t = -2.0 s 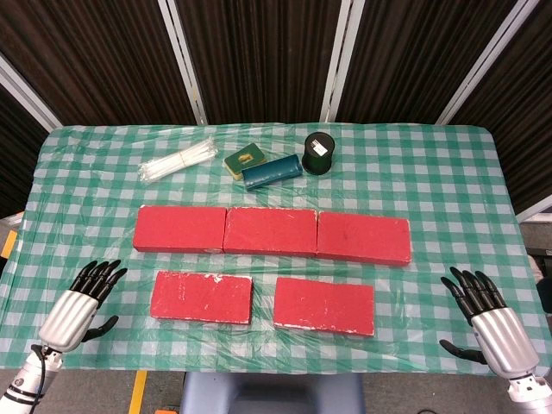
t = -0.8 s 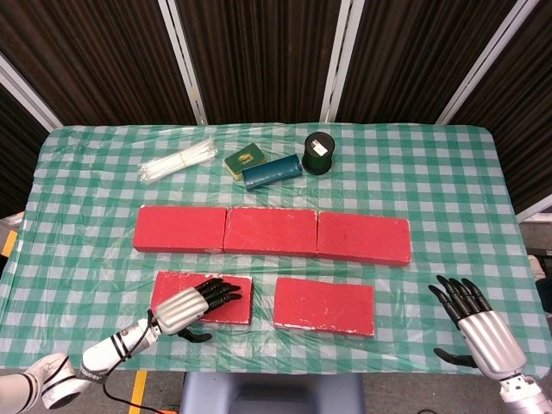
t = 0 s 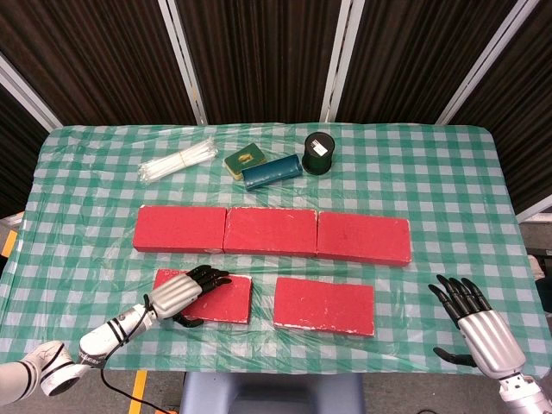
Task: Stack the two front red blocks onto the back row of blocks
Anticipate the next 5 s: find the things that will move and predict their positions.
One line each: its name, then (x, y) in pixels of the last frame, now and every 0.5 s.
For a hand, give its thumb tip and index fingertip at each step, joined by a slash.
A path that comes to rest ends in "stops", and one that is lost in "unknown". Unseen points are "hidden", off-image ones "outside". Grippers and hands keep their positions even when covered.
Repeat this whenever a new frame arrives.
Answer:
red block with chipped edges: (201, 297) (198, 292) (195, 289) (204, 245) (224, 224) stops
left robot hand: (203, 321)/(231, 281) (199, 316)/(227, 276) (197, 313)/(223, 269) (208, 270)/(231, 223) (228, 246)/(250, 200) (231, 247)/(254, 202) (230, 247)/(253, 203) (231, 246)/(255, 205) (233, 249)/(258, 208) (178, 288)/(197, 244) (142, 309)/(154, 264)
right robot hand: (434, 348)/(429, 285) (432, 348)/(427, 285) (431, 350)/(425, 287) (434, 345)/(430, 282) (436, 336)/(435, 274) (435, 336)/(434, 274) (435, 336)/(434, 274) (435, 336)/(434, 274) (433, 336)/(431, 274) (388, 348)/(378, 286) (339, 341)/(328, 281)

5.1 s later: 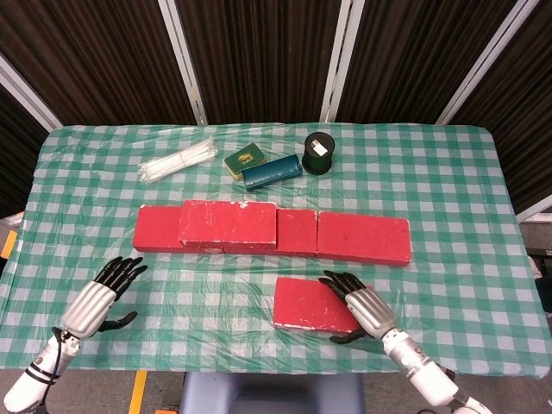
red block with chipped edges: (323, 306) (323, 306) (324, 305) (327, 286) (333, 243) (339, 223) (331, 226) (328, 228) stops
left robot hand: (136, 312)/(147, 267) (136, 311)/(146, 265) (137, 311)/(148, 265) (137, 311)/(148, 266) (134, 311)/(146, 266) (131, 303)/(141, 259) stops
right robot hand: (329, 338)/(318, 279) (318, 332)/(308, 275) (320, 330)/(311, 276) (324, 311)/(314, 259) (333, 270)/(317, 218) (336, 247)/(322, 197) (328, 248)/(314, 201) (325, 249)/(310, 203) stops

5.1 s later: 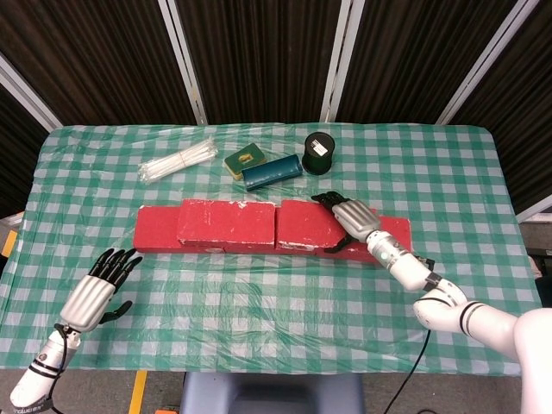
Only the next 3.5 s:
left robot hand: (131, 301)/(142, 257) (132, 301)/(142, 257) (133, 302)/(143, 258) (134, 302)/(145, 258) (135, 300)/(145, 256) (132, 298)/(141, 254) (130, 299)/(139, 255) (124, 300)/(131, 255)
right robot hand: (324, 250)/(311, 198) (331, 249)/(318, 196) (367, 242)/(358, 187) (400, 235)/(396, 189) (386, 234)/(380, 205) (375, 236)/(370, 205) (382, 244)/(377, 206) (407, 276)/(410, 217)

